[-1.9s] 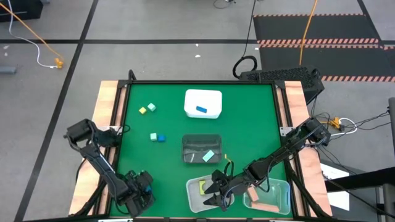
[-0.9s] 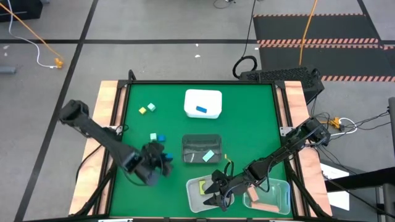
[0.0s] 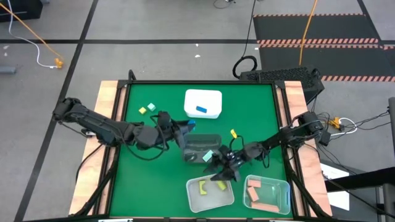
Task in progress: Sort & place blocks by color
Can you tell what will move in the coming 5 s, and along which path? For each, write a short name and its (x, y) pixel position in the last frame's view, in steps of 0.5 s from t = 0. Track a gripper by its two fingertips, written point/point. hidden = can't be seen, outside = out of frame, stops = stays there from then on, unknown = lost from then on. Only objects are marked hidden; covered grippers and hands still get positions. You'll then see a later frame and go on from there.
blue triangular block: (191, 123) (193, 118) (197, 105) (200, 92) (202, 84) (203, 84) (203, 84) (204, 85) (209, 89) (213, 92) (215, 94)
robot's left gripper: (192, 121)/(195, 124) (194, 116)/(197, 119) (197, 101)/(199, 103) (204, 92)/(205, 93) (202, 83)/(203, 84) (204, 80)/(204, 80) (203, 80)/(204, 80) (204, 81)/(204, 81) (211, 86)/(211, 85) (214, 90)/(215, 89) (214, 91)/(215, 89)
robot's right gripper: (210, 179)/(204, 173) (212, 170)/(204, 165) (215, 121)/(214, 110) (220, 103)/(224, 91) (221, 107)/(221, 97) (227, 86)/(231, 80) (233, 78)/(236, 76) (231, 80)/(237, 77) (218, 90)/(226, 83) (208, 93)/(215, 87) (206, 90)/(210, 86)

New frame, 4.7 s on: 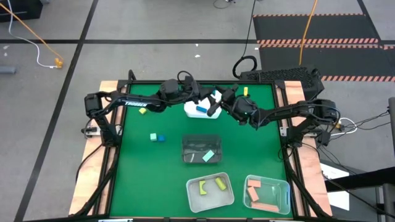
blue triangular block: (214, 93) (216, 94) (219, 96) (215, 98) (208, 101) (209, 103) hidden hidden (217, 105) stops
robot's left gripper: (214, 91)/(215, 89) (214, 91)/(215, 89) (209, 79)/(210, 78) (206, 90)/(203, 91) (197, 117)/(195, 116) (201, 123)/(200, 123) (206, 139)/(207, 139) (184, 151)/(186, 152) (180, 131)/(182, 133) (155, 131)/(159, 133) (147, 131)/(157, 132)
robot's right gripper: (204, 91)/(211, 85) (206, 90)/(209, 87) (214, 92)/(217, 89) (209, 97)/(212, 95) (202, 100)/(205, 98) (203, 100)/(207, 98) (200, 105)/(204, 100) (208, 99)/(211, 92) (213, 100)/(216, 93) (215, 100)/(219, 94) (215, 101)/(220, 95)

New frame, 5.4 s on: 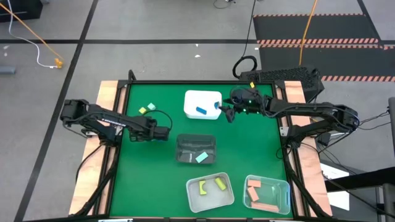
mint green cube: hidden hidden hidden hidden hidden hidden (218, 118) (221, 120) (223, 122) (235, 128) (243, 136)
robot's left gripper: (147, 137)/(157, 136) (153, 137)/(157, 137) (175, 119)/(178, 118) (199, 111)/(200, 110) (215, 115)/(215, 115) (219, 118)/(220, 118) (219, 118)/(220, 117) (220, 120)/(221, 119) (218, 118)/(220, 117) (214, 119)/(217, 118) (194, 120)/(199, 119)
robot's right gripper: (218, 106)/(222, 100) (219, 108)/(223, 103) (212, 107)/(214, 100) (210, 115)/(211, 105) (207, 122)/(207, 111) (205, 122)/(206, 114) (205, 122)/(205, 117) (210, 123)/(211, 119) (213, 127)/(214, 124) (226, 135)/(226, 131) (235, 144)/(235, 140)

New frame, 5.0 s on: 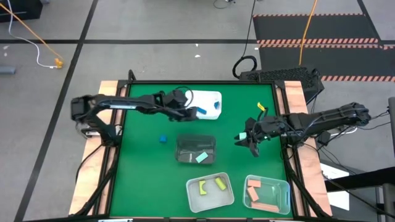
mint green cube: (243, 136) (225, 138) (215, 139) (215, 141) (219, 140) (216, 139) (212, 142) (214, 143) stops
robot's left gripper: (194, 120)/(199, 119) (155, 134)/(162, 134) (157, 140)/(164, 140) (160, 142)/(167, 142) (160, 143)/(167, 143) (160, 143)/(167, 143) (160, 143)/(167, 143) (161, 138)/(167, 137) (164, 135)/(169, 139) (165, 134)/(169, 138) (175, 126)/(177, 128)
robot's right gripper: (235, 144)/(235, 140) (217, 144)/(216, 140) (207, 146)/(207, 142) (208, 149)/(208, 145) (214, 147)/(214, 143) (206, 146)/(206, 142) (202, 149)/(202, 144) (202, 149)/(202, 140) (204, 147)/(204, 138) (203, 138)/(205, 129) (205, 128)/(207, 119)

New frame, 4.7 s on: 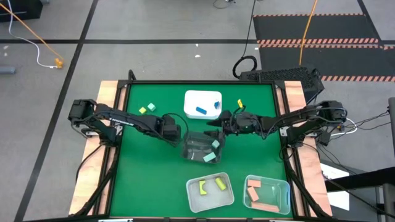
robot's left gripper: (168, 133)/(171, 135) (174, 126)/(176, 128) (171, 133)/(172, 136) (174, 131)/(175, 134) (177, 133)/(178, 136) (176, 133)/(176, 136) (177, 132)/(177, 133) (176, 131)/(176, 138) (174, 132)/(174, 140) stops
robot's right gripper: (203, 133)/(205, 124) (207, 128)/(209, 118) stops

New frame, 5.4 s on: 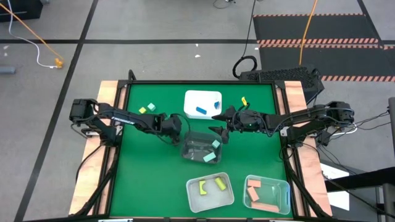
blue cube: hidden hidden (199, 116) (204, 117) (207, 118) (206, 117) hidden hidden (214, 104) (212, 113) (210, 113)
robot's left gripper: (177, 128)/(179, 132) (189, 116)/(192, 119) (200, 113)/(202, 118) (206, 112)/(207, 118) (209, 112)/(211, 118) (209, 113)/(211, 119) (208, 112)/(210, 117) (199, 113)/(204, 121) (190, 115)/(197, 121) (173, 113)/(181, 118) (144, 105)/(154, 108)
robot's right gripper: (208, 127)/(211, 118) (207, 124)/(210, 115) (206, 119)/(209, 112) (207, 117)/(210, 117) (204, 114)/(205, 114) (202, 116)/(203, 117) (202, 116)/(203, 116) (206, 111)/(206, 111) (210, 103)/(211, 102) (210, 100)/(214, 96) (210, 97)/(214, 92)

